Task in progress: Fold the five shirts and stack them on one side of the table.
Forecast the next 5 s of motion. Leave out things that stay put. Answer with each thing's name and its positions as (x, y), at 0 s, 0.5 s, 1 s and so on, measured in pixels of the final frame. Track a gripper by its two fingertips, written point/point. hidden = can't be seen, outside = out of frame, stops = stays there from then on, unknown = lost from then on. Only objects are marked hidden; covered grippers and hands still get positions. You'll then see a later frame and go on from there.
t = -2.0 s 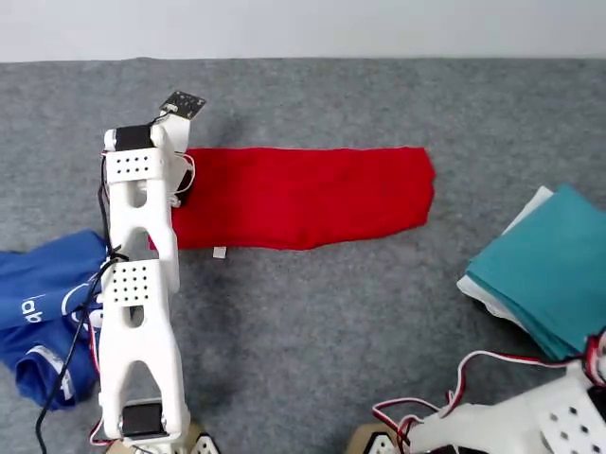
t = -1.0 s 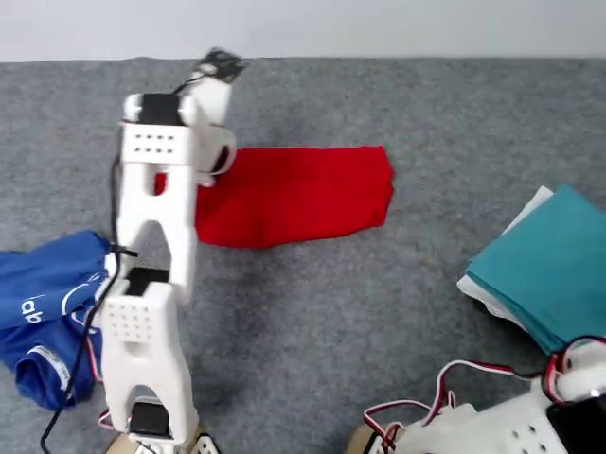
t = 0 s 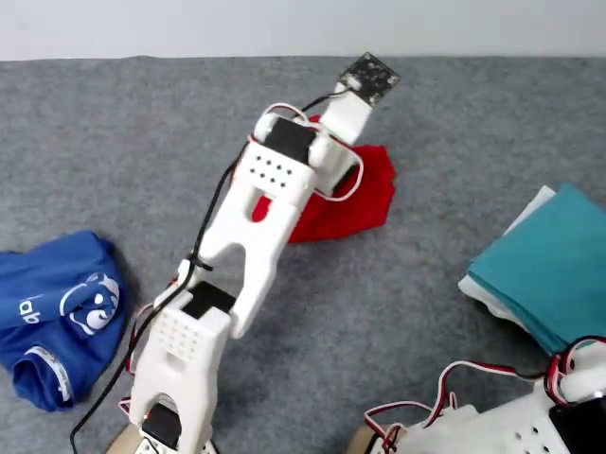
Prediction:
red shirt: (320, 188) (324, 194) (326, 199) stops
left gripper: (334, 178)/(339, 181) (347, 178)/(357, 185) (308, 165)/(322, 173) (320, 189)/(332, 197) (370, 219)/(380, 228) (282, 169)/(295, 177) (179, 183)/(195, 188) (132, 216)/(148, 219) (98, 249)/(114, 250) (71, 276)/(86, 274) (72, 277)/(87, 275)
right gripper: outside outside outside outside outside outside (516, 248)/(496, 245) (481, 221)/(461, 220) (437, 188)/(416, 188) (401, 161)/(382, 163) (400, 164)/(387, 166)

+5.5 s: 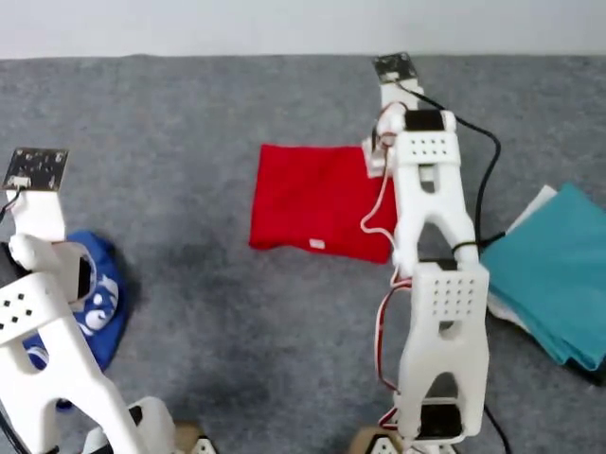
left gripper: (73, 277)/(88, 275) (73, 277)/(88, 275) (73, 277)/(88, 275) (76, 279)/(90, 277) (78, 281)/(92, 280) (79, 281)/(93, 280) (79, 281)/(93, 280) (79, 281)/(93, 280) (80, 282)/(94, 281) stops
right gripper: (400, 167)/(392, 168) (399, 154)/(392, 155) (400, 155)/(393, 157) (406, 155)/(394, 158) (379, 188)/(364, 193) (380, 189)/(365, 194) (388, 182)/(373, 188) (395, 175)/(382, 181) (387, 186)/(373, 189) (374, 200)/(361, 201) (364, 214)/(351, 213)

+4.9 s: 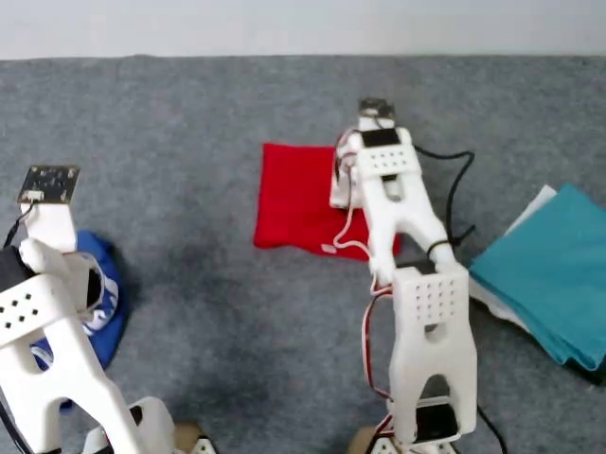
red shirt: (331, 201) (328, 207) (354, 233) (366, 215) (379, 197) (378, 198) (377, 197) (378, 197) (379, 196) (441, 184) (504, 205)
right gripper: (364, 212)/(350, 211) (365, 221)/(354, 221) (400, 216)/(391, 221) (411, 187)/(399, 192) (422, 158)/(406, 162) (407, 163)/(385, 154) (390, 182)/(367, 166) (393, 193)/(379, 183) (399, 198)/(392, 195) (454, 174)/(447, 171) (515, 191)/(509, 186)

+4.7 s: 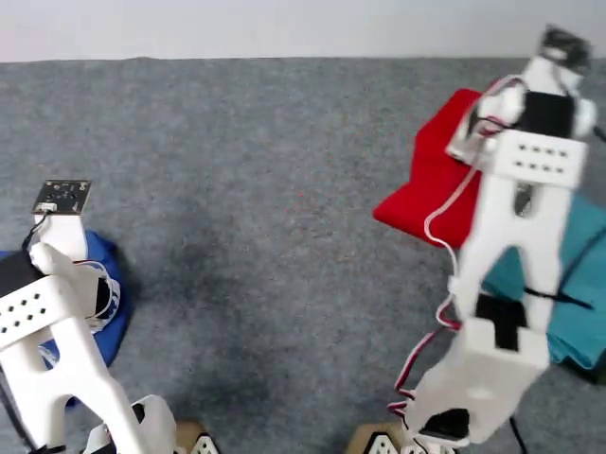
red shirt: (471, 180) (526, 221) (553, 252) (556, 264) (559, 274) stops
blue printed shirt: (55, 317) (55, 317) (55, 317) (55, 317) (55, 317) (55, 317) (55, 317) (55, 317) (55, 317) (55, 317) (71, 307)
left gripper: (90, 293)/(103, 294) (90, 293)/(103, 294) (90, 293)/(103, 294) (90, 293)/(103, 294) (90, 293)/(103, 294) (90, 293)/(103, 294) (85, 299)/(100, 300) (60, 331)/(83, 328) (42, 355)/(70, 351) (54, 355)/(68, 354) (70, 326)/(76, 326)
right gripper: (479, 165)/(472, 161) (540, 208)/(534, 203) (581, 244)/(576, 239) (570, 239)/(559, 231) (548, 239)/(533, 228) (505, 249)/(490, 238) (542, 226)/(527, 217) (538, 260)/(522, 251) (538, 292)/(520, 284) (554, 317)/(538, 306) (548, 327)/(531, 318)

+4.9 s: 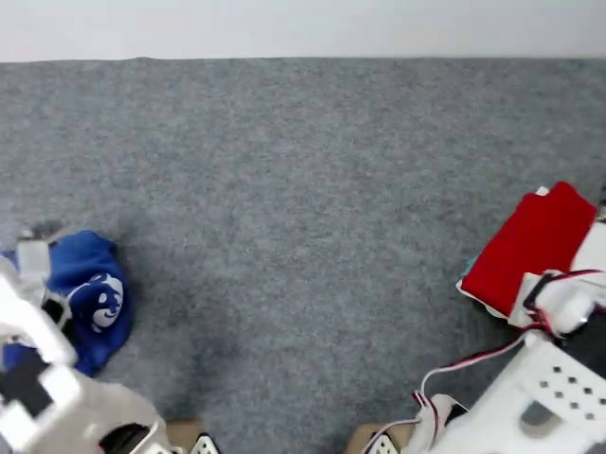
blue printed shirt: (61, 312) (135, 271) (175, 253) (169, 259) (160, 261) (158, 261) (158, 261) (158, 261) (158, 261) (161, 264) (134, 279)
left gripper: (62, 336)/(67, 335) (126, 265)/(133, 266) (149, 226)/(156, 228) (116, 232)/(124, 234) (125, 247)/(139, 253) (168, 256)/(185, 266) (178, 258)/(195, 268) (188, 260)/(205, 271) (195, 266)/(201, 269) (152, 241)/(158, 243) (63, 301)/(69, 302)
right gripper: (549, 324)/(532, 315) (540, 343)/(522, 335) (535, 353)/(517, 345) (535, 353)/(517, 345) (535, 353)/(517, 345) (535, 353)/(517, 345) (535, 353)/(517, 345) (535, 353)/(517, 345) (534, 352)/(516, 345) (519, 342)/(500, 337) (434, 305)/(415, 311)

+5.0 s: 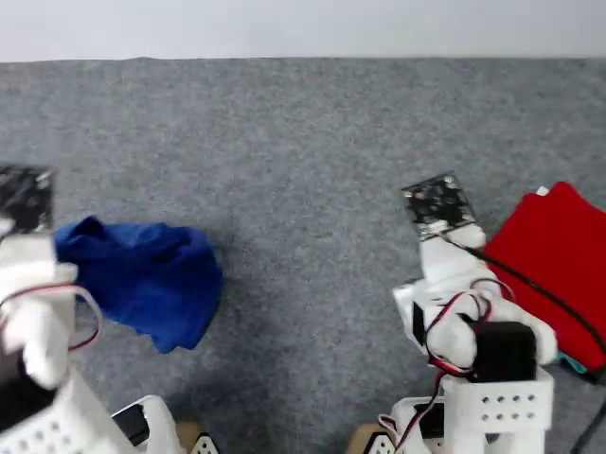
blue printed shirt: (134, 278) (130, 292) (125, 306) (123, 312) (122, 311) (121, 309) (120, 307) (120, 309) (121, 312) (121, 314) (125, 294)
left gripper: (63, 300)/(69, 301) (62, 323)/(68, 322) (60, 346)/(66, 344) (60, 355)/(65, 353) (58, 352)/(63, 350) (55, 348)/(60, 346) (51, 344)/(57, 342) (54, 342)/(59, 340) (58, 343)/(64, 341) stops
right gripper: (440, 306)/(421, 313) (344, 277)/(328, 289) (247, 248)/(234, 265) (174, 239)/(162, 259) (160, 228)/(148, 249) (174, 207)/(161, 227) (188, 186)/(175, 205) (173, 204)/(159, 226) (148, 244)/(136, 268) (140, 266)/(134, 279) (155, 230)/(151, 236)

